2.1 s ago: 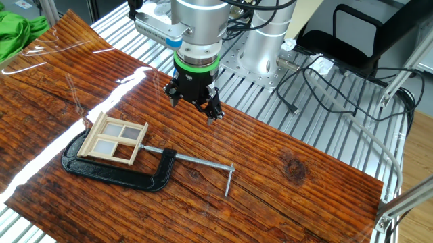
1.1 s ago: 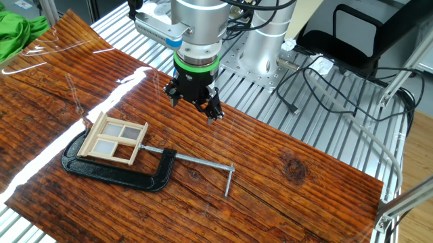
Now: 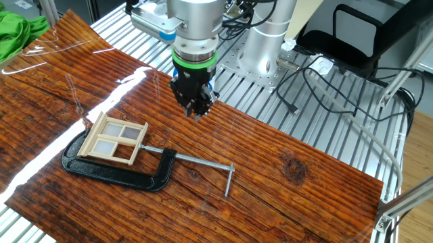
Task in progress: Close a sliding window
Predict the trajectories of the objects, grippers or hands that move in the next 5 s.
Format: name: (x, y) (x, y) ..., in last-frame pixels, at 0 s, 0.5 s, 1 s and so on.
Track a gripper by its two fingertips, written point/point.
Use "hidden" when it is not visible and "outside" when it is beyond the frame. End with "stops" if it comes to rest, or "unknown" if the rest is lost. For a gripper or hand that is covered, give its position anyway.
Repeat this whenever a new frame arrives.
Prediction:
gripper: (199, 120)/(186, 113) (193, 116)/(193, 116) (192, 116)/(192, 116) (185, 116)/(185, 116) (176, 119)/(176, 119) (166, 124)/(166, 124) (152, 130)/(152, 130) (144, 133)/(144, 133) (133, 137)/(133, 137) stops

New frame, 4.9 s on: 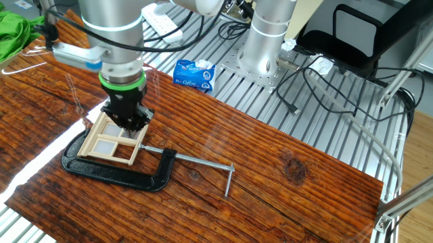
gripper: (132, 136)/(132, 136) (131, 137)/(131, 137) (131, 137)/(131, 137) (131, 136)/(131, 136) (130, 137)/(130, 137) (131, 137)/(131, 137) (126, 142)/(126, 142) (112, 150)/(112, 150) (101, 156)/(101, 156) (96, 157)/(96, 157) (97, 157)/(97, 157)

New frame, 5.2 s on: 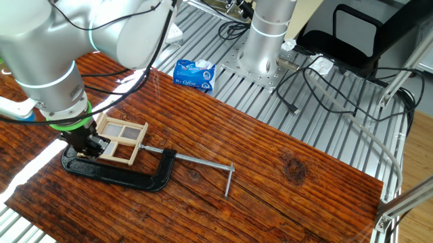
gripper: (96, 158)/(96, 158) (96, 157)/(96, 157) (96, 158)/(96, 158) (96, 158)/(96, 158) (95, 159)/(95, 159) (93, 164)/(93, 164) (92, 166)/(92, 166) (93, 166)/(93, 166) (90, 168)/(90, 168) (94, 164)/(94, 164) (92, 167)/(92, 167)

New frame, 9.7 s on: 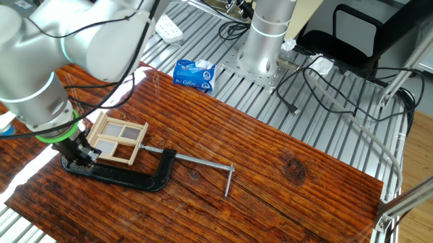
gripper: (91, 168)/(91, 168) (93, 166)/(93, 166) (92, 167)/(92, 167) (92, 168)/(92, 168) (94, 166)/(94, 166) (93, 167)/(93, 167) (99, 163)/(99, 163) (100, 160)/(100, 160) stops

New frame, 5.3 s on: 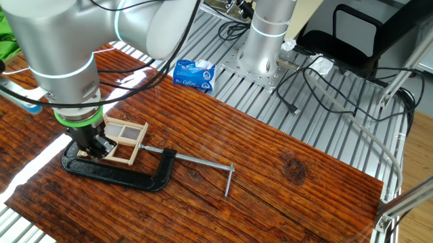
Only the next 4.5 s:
gripper: (98, 159)/(98, 159) (98, 157)/(98, 157) (99, 144)/(99, 144) (101, 137)/(101, 137) (103, 138)/(103, 138) (105, 140)/(105, 140) (106, 143)/(106, 143) (105, 148)/(105, 148) stops

